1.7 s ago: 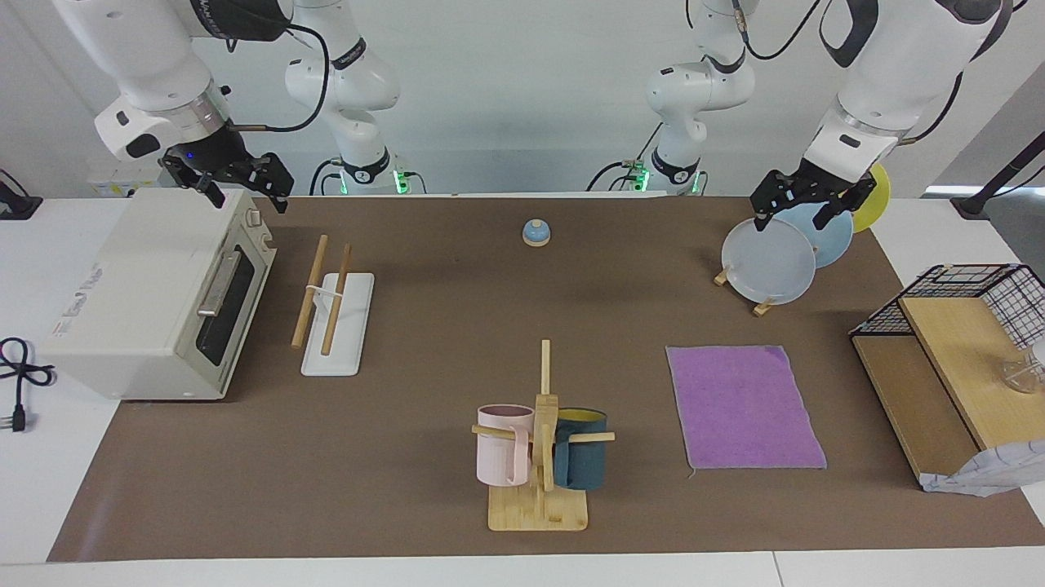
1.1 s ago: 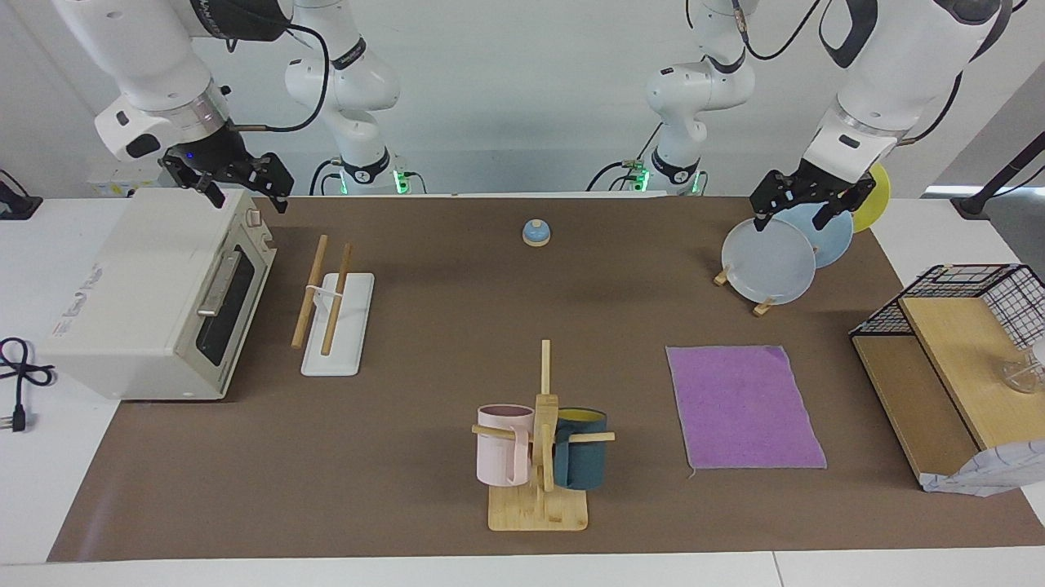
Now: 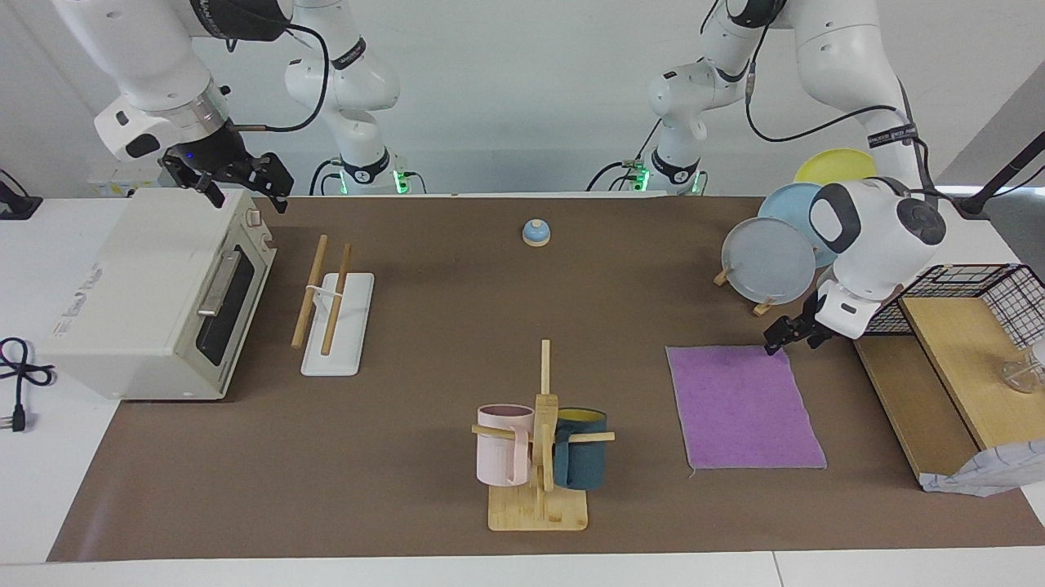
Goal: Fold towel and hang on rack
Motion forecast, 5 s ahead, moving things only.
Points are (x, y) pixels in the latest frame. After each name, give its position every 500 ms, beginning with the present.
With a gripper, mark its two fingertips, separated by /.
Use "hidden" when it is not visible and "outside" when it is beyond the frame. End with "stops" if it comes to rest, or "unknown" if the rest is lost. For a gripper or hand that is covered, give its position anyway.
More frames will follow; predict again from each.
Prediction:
purple and grey towel: (745, 406) (745, 406) (745, 406) (745, 406) (745, 406) (743, 405) (713, 400) (690, 399) stops
robot's left gripper: (772, 352)/(812, 346) (768, 364)/(801, 356) (764, 362)/(790, 352) (772, 361)/(787, 355) (778, 358)/(779, 358) (779, 357)/(780, 357) (711, 345)/(712, 345) (664, 344)/(665, 344) (657, 337)/(682, 342) (696, 346)/(739, 354) (682, 359)/(714, 365)

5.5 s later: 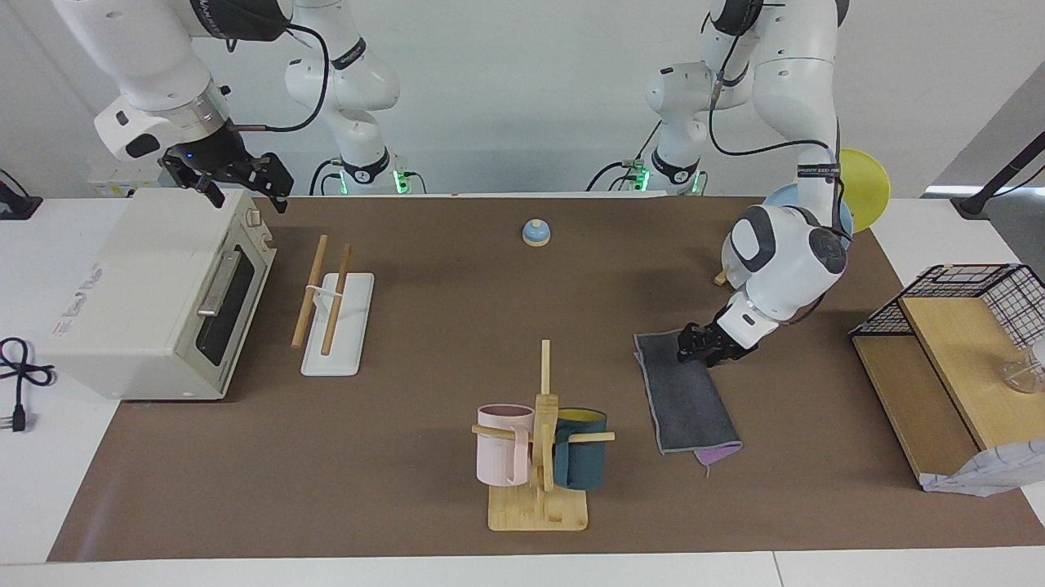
purple and grey towel: (687, 398) (687, 397) (687, 396) (679, 377) (657, 327) (613, 291) (571, 276) (539, 261) stops
robot's left gripper: (682, 361)/(709, 366) (684, 365)/(705, 368) (694, 368)/(695, 368) (695, 358)/(696, 358) (666, 309)/(667, 309) (624, 265)/(624, 264) (580, 250)/(579, 249) (544, 235)/(543, 235) stops
robot's right gripper: (222, 202)/(281, 207) (222, 202)/(281, 207) (228, 203)/(287, 207) (231, 203)/(290, 205) (263, 202)/(312, 205) (335, 182)/(356, 205) (446, 189)/(441, 227) (522, 193)/(518, 230) (514, 201)/(510, 239) (517, 220)/(518, 234) (517, 226)/(517, 227)

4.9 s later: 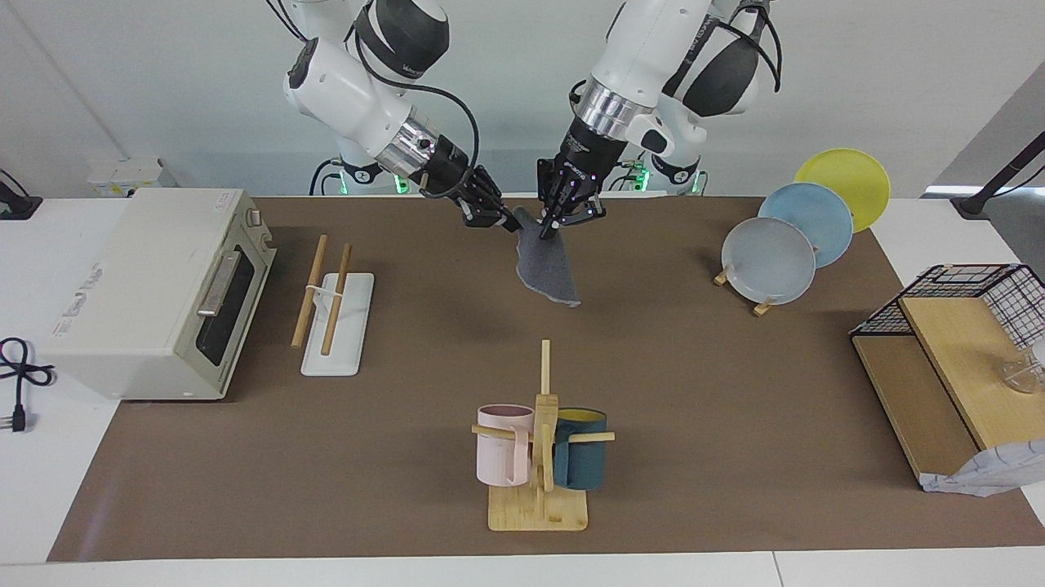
purple and grey towel: (545, 261) (530, 273) (525, 280) (468, 273) (393, 267) (363, 266) (350, 274) (355, 288) (340, 294) (321, 300) (316, 299)
robot's left gripper: (546, 237)/(545, 236) (554, 244)/(547, 237) (573, 251)/(539, 217) (585, 258)/(551, 223) (661, 293)/(647, 258) (746, 300)/(758, 272) (783, 270)/(824, 257) (771, 225)/(823, 222) (771, 221)/(822, 217) (777, 217)/(829, 215) (778, 217)/(830, 214)
robot's right gripper: (517, 226)/(517, 227) (517, 226)/(517, 227) (518, 224)/(518, 225) (454, 216)/(454, 216) (374, 221)/(375, 221) (333, 227)/(333, 227) (374, 237)/(375, 237) (370, 256)/(371, 256) (326, 262)/(327, 261) (283, 260)/(283, 260) (272, 255)/(273, 254)

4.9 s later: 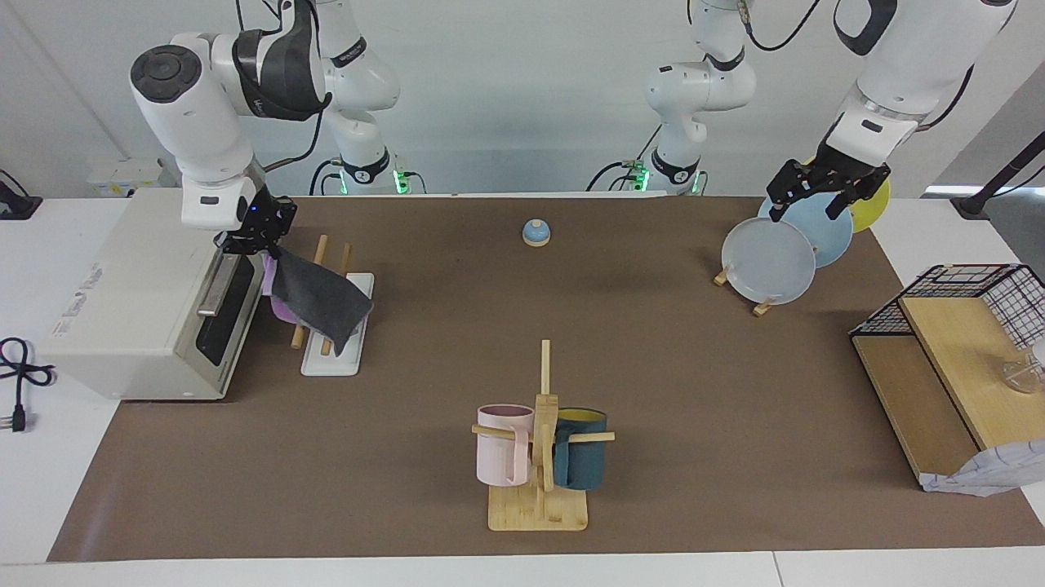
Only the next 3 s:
robot's right gripper: (274, 255)/(275, 254) (260, 258)/(263, 256) (241, 263)/(278, 241) (205, 210)/(266, 202) (214, 207)/(274, 208) stops

